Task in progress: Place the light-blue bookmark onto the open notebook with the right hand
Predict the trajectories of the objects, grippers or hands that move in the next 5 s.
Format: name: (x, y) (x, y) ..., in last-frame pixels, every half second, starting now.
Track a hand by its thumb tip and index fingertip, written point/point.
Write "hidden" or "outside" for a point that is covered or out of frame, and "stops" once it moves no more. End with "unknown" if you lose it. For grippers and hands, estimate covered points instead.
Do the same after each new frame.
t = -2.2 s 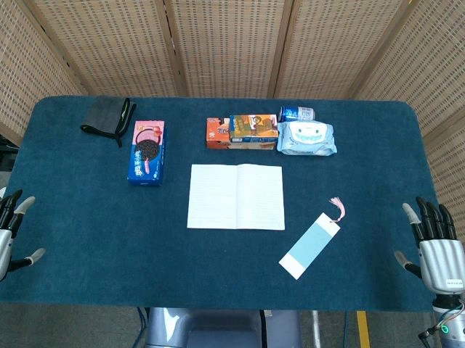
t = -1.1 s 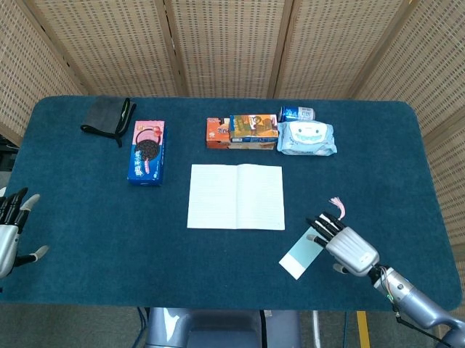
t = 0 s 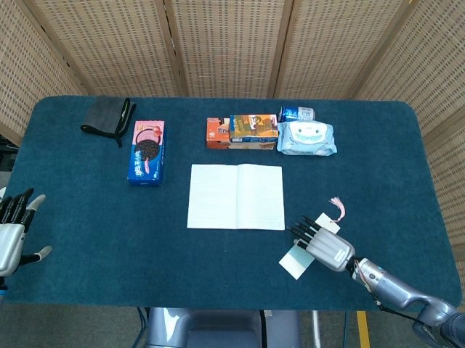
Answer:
light-blue bookmark with pink tassel: (310, 245) (310, 245) (310, 245) (313, 246) (313, 247) (306, 233) (280, 203) (250, 183) (231, 183) (216, 191) (210, 195)
left robot hand: (51, 247)/(44, 196) (50, 247)/(44, 195) (50, 247)/(44, 195) (50, 247)/(44, 195) (50, 247)/(44, 195) (51, 246)/(44, 194) (51, 240)/(43, 188) (50, 235)/(40, 184) (49, 233)/(40, 183) (49, 233)/(41, 183) (53, 235)/(46, 185)
right robot hand: (312, 253)/(294, 241) (307, 254)/(290, 243) (305, 254)/(287, 242) (302, 253)/(291, 247) (300, 252)/(291, 248) (294, 239)/(285, 234) (267, 213)/(258, 209) (236, 196)/(227, 193) (218, 200)/(209, 199) (206, 212)/(198, 212) (204, 205)/(190, 199)

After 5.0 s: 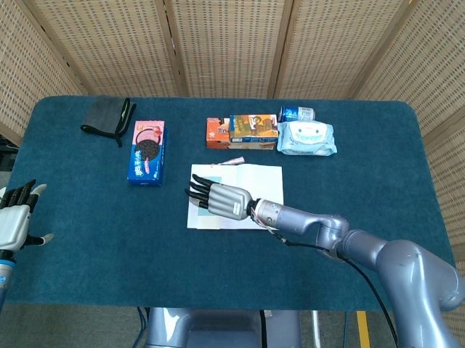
light-blue bookmark with pink tassel: (210, 195) (210, 195) (210, 195) (210, 195) (213, 196) (223, 195) (228, 192) (229, 190) (231, 192) (229, 195) (226, 196)
right robot hand: (204, 205)/(190, 199) (233, 201)/(219, 191) (218, 210)/(203, 200) (217, 214)/(202, 205) (221, 215)/(206, 206) (231, 215)/(217, 205) (234, 214)/(221, 202) (232, 213)/(221, 199) (235, 215)/(224, 202) (233, 217)/(222, 204) (230, 219)/(219, 207)

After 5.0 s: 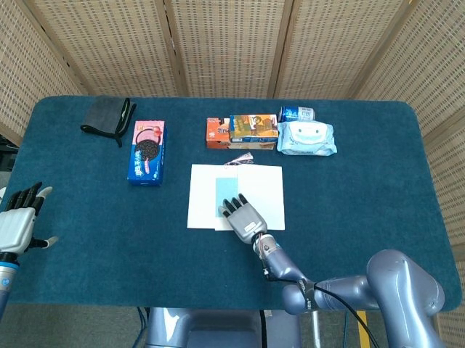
right robot hand: (230, 219)/(219, 207) (224, 217)/(212, 203) (220, 215)/(203, 205) (229, 213)/(212, 206) (231, 215)/(215, 211) (232, 214)/(216, 208) (231, 216)/(214, 210) (229, 217)/(212, 211) (226, 217)/(208, 209) (254, 215)/(234, 192) (304, 215)/(284, 174)

